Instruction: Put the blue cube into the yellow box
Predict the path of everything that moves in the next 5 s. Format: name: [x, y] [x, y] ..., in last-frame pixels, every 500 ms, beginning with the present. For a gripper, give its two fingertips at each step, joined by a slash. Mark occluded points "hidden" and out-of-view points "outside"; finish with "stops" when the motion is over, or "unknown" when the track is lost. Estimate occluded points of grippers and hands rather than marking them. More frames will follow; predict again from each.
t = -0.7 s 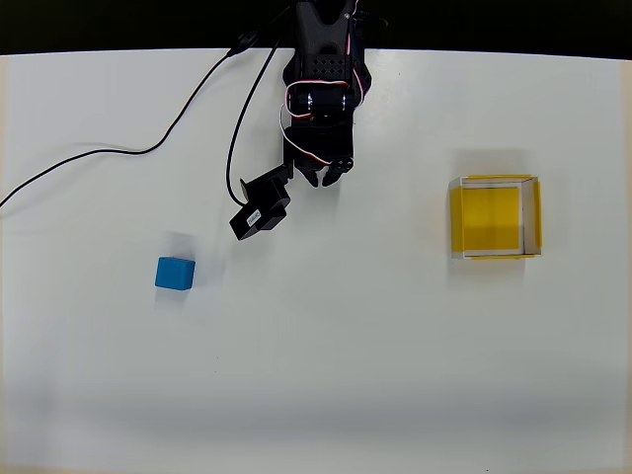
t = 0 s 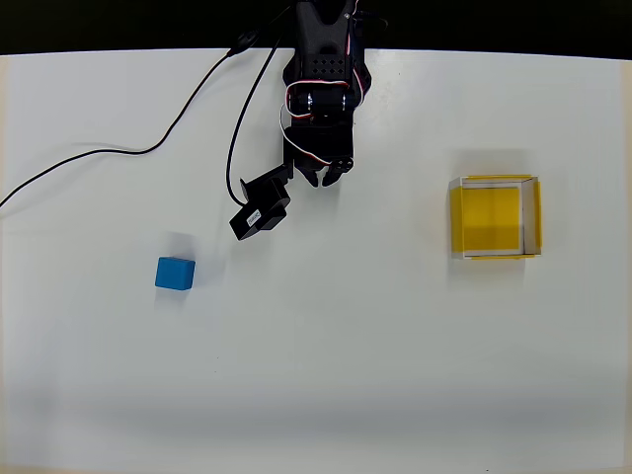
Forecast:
blue cube: [175, 274] [175, 274] [175, 274] [175, 274] [175, 274] [175, 274] [172, 272] [170, 276] [220, 301] [363, 300] [439, 265]
gripper: [317, 185]/[317, 185] [283, 215]/[303, 220] [206, 238]/[252, 269] [139, 246]/[180, 288] [138, 259]/[177, 299] [150, 270]/[188, 306] [154, 270]/[178, 293] [157, 268]/[176, 285] [190, 303]/[215, 317] [346, 322]/[377, 319] [477, 267]/[502, 248]

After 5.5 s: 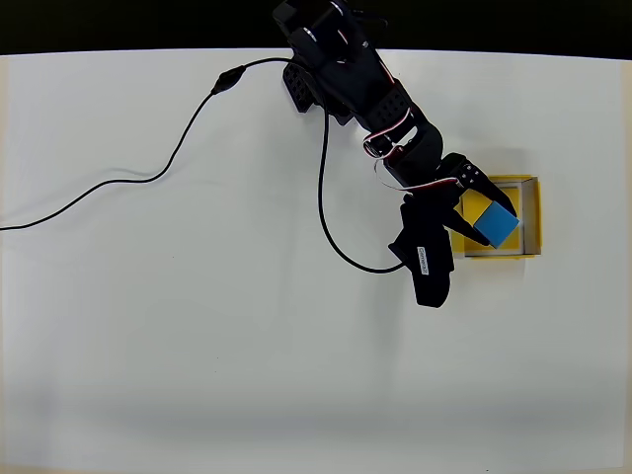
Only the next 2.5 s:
blue cube: [496, 224] [503, 224] [511, 215] stops
gripper: [491, 244]/[512, 225] [497, 243]/[519, 223] [498, 245]/[523, 221] [415, 300]/[417, 299] [327, 263]/[327, 263] [312, 214]/[312, 214]

